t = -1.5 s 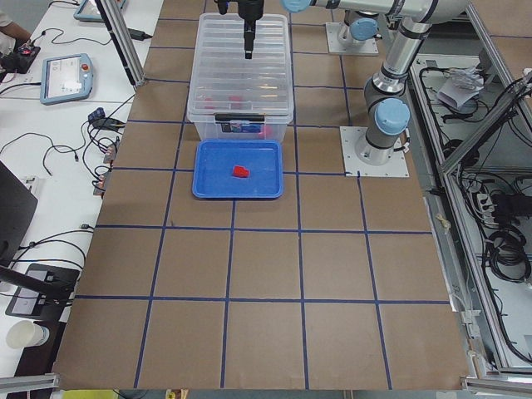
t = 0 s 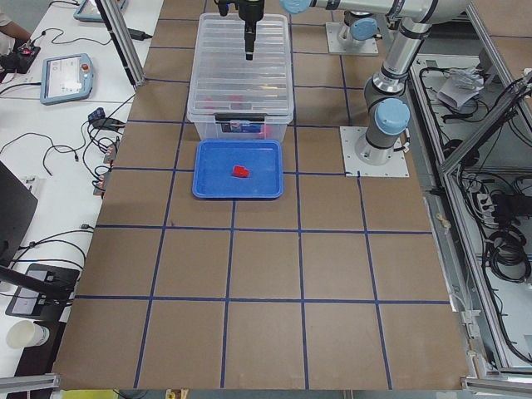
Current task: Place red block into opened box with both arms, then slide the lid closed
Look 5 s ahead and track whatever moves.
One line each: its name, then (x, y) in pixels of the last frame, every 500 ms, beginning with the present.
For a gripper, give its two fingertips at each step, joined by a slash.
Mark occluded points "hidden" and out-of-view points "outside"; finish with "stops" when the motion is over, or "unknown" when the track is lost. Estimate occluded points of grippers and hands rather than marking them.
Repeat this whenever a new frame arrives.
red block: (241, 172) (241, 172) (241, 172) (241, 172) (241, 172) (241, 172) (241, 172) (241, 172) (241, 172) (241, 172) (237, 149)
clear ribbed plastic lid: (242, 63) (242, 58) (242, 53) (242, 46) (243, 40) (243, 35) (243, 32) (244, 29) stops
robot's left gripper: (249, 61)/(250, 45) (249, 61)/(250, 45) (249, 60)/(250, 44) (246, 60)/(247, 44) (244, 88)/(242, 70) (235, 135)/(237, 114) (232, 169)/(235, 148) (235, 178)/(240, 158) (237, 180)/(242, 161) (239, 178)/(242, 168) (228, 166)/(231, 158)
robot's right gripper: (243, 19)/(248, 9) (243, 20)/(248, 9) (244, 17)/(247, 4) (244, 9)/outside (245, 5)/outside (245, 3)/outside outside outside stops

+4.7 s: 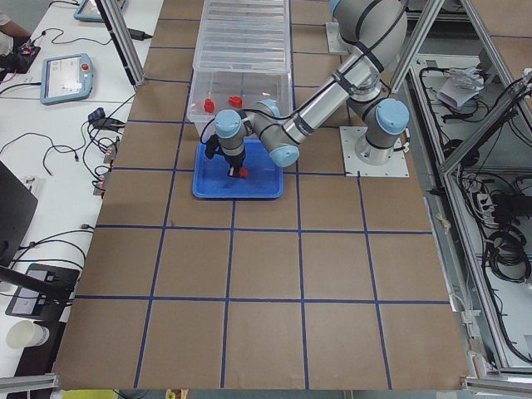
red block: (241, 172) (235, 137) (231, 103) (239, 87) hidden hidden hidden hidden hidden hidden hidden
robot's left gripper: (237, 176)/(240, 168) (226, 153)/(229, 145) (230, 107)/(232, 100) (237, 92)/(238, 86) (238, 108)/(238, 102) (243, 119)/(242, 113) (241, 123)/(241, 117) (237, 123)/(238, 108) (236, 111)/(238, 95) (239, 82)/(240, 65) (243, 61)/(245, 44)

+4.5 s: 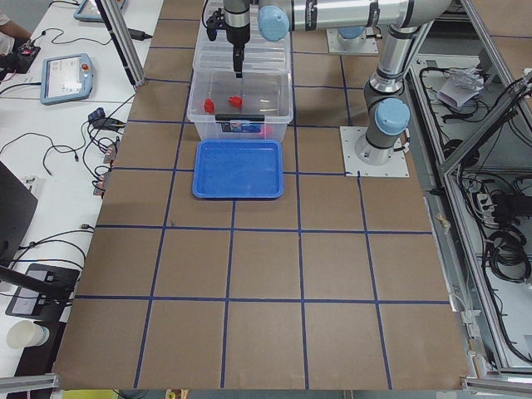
clear ribbed plastic lid: (244, 27) (244, 27) (244, 27) (244, 27) (243, 30) (243, 37) (242, 46) (242, 53) (241, 56) stops
robot's left gripper: (239, 79)/(241, 63) (243, 60)/(245, 44) (244, 56)/(248, 41) (245, 53)/(249, 37) (249, 53)/(251, 37) stops
robot's right gripper: outside outside outside outside outside outside (248, 7)/outside (248, 13)/(250, 1) (248, 16)/(249, 4) (247, 15)/(249, 3) (243, 2)/outside

